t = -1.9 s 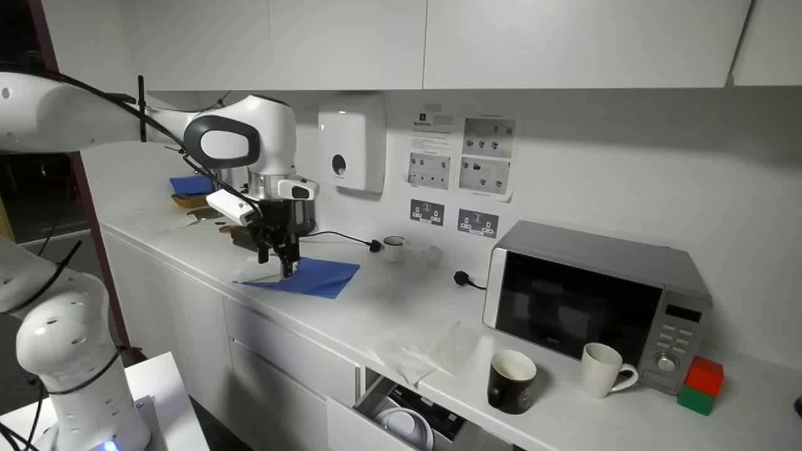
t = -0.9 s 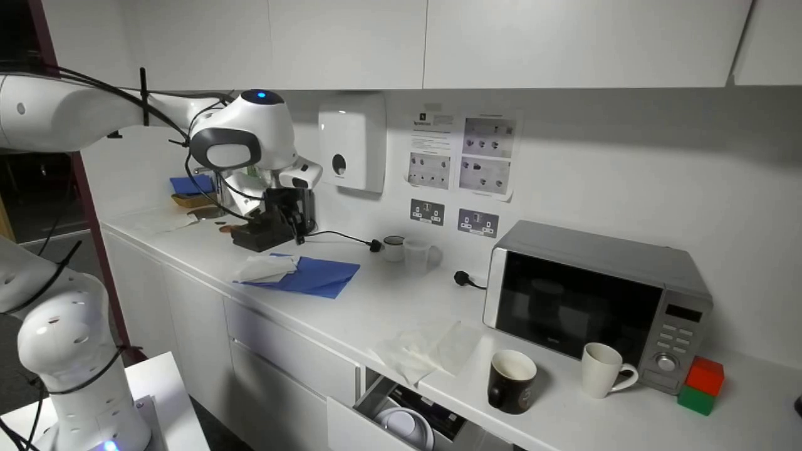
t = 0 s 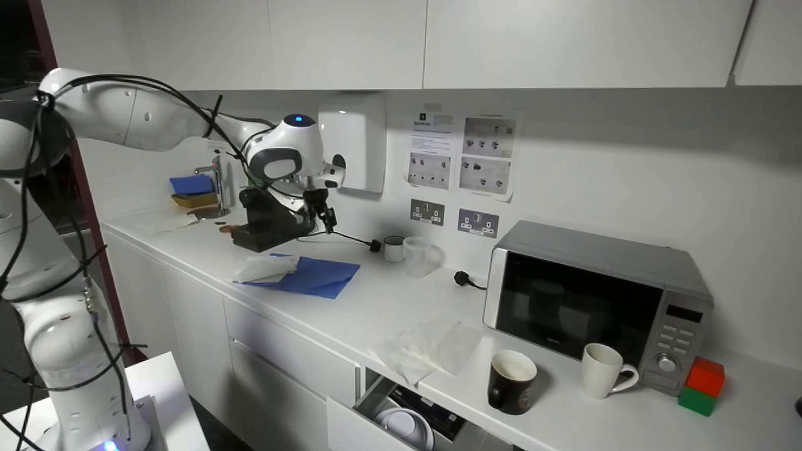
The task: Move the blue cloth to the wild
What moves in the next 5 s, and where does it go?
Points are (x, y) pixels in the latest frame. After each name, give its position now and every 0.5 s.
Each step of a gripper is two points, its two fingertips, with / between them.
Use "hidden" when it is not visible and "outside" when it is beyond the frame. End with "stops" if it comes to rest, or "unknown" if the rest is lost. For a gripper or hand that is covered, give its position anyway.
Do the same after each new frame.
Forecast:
gripper: (330, 233)/(314, 219) (338, 241)/(322, 226) (342, 249)/(325, 233) (351, 246)/(334, 231) (347, 255)/(330, 241) (347, 268)/(330, 254) (349, 275)/(331, 261) (352, 275)/(334, 261) (354, 278)/(336, 265) stops

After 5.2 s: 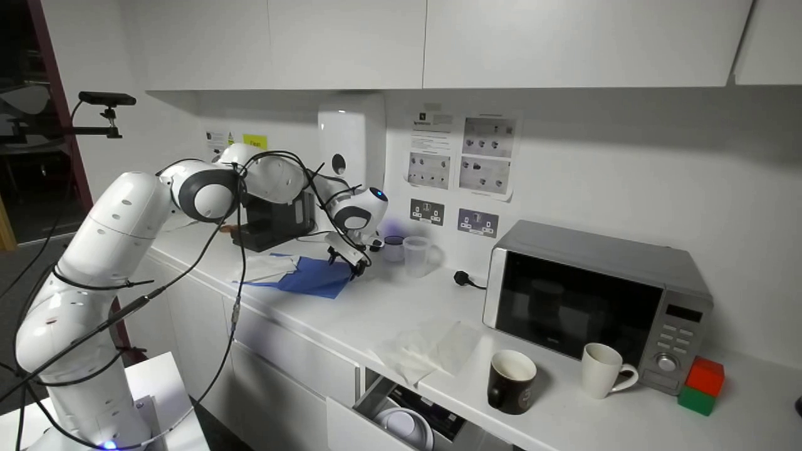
blue cloth: (302, 276) (300, 275) (297, 275) (299, 275) (307, 275) (328, 274) (348, 269) (352, 263) (348, 257) (344, 250) (337, 241)
white paper towel: (264, 268) (262, 268) (260, 267) (260, 267) (266, 269) (282, 270) (306, 271) (316, 271) stops
gripper: (349, 280)/(331, 266) (346, 283)/(329, 267) (342, 283)/(332, 274) (338, 279)/(338, 279) (341, 272)/(341, 272) (349, 244)/(349, 244) (355, 223)/(355, 223) (356, 206)/(356, 206) (350, 187)/(349, 187) (345, 185)/(345, 185) (339, 174)/(339, 174)

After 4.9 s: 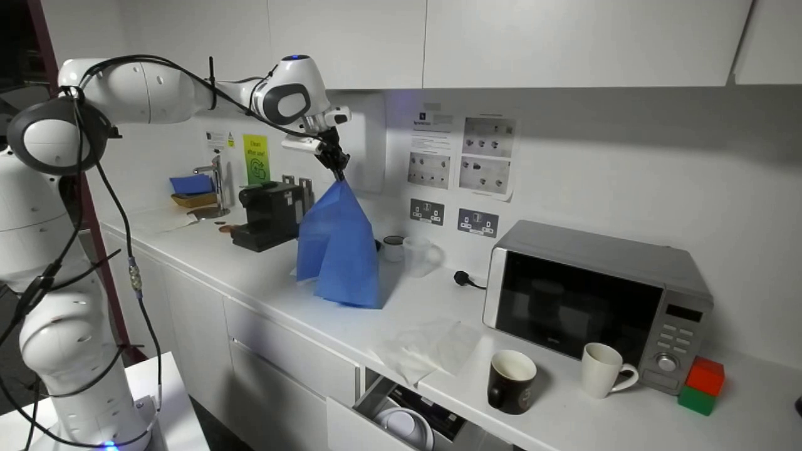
blue cloth: (340, 246) (332, 232) (343, 256) (335, 252) (327, 248) (339, 257) (327, 239) (322, 243) (330, 257) (328, 255) (315, 253)
white paper towel: (316, 272) (313, 273) (311, 273) (306, 275) (301, 277) (294, 277) (291, 274) (289, 272) stops
gripper: (342, 181)/(342, 181) (332, 165)/(332, 165) (339, 202)/(339, 202) (332, 172)/(332, 172) (329, 181)/(329, 181) (336, 210)/(336, 210) (329, 177)/(329, 177) (322, 169)/(322, 169) (332, 208)/(332, 208) (332, 191)/(331, 191) (321, 186)/(321, 186)

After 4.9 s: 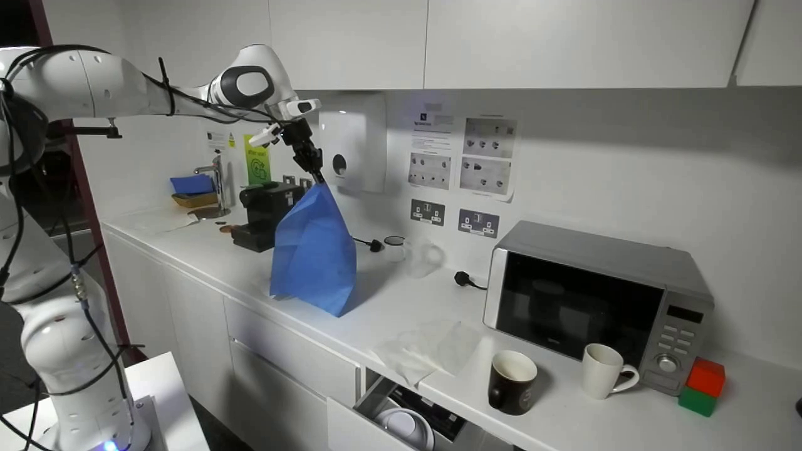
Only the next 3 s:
blue cloth: (315, 253) (322, 252) (329, 260) (337, 268) (343, 279) (345, 292) (345, 292)
gripper: (323, 185)/(323, 185) (331, 180)/(331, 180) (344, 168)/(344, 168) (343, 165)/(343, 165) (345, 201)/(337, 198) (346, 208)/(327, 201) (334, 209)/(316, 200)

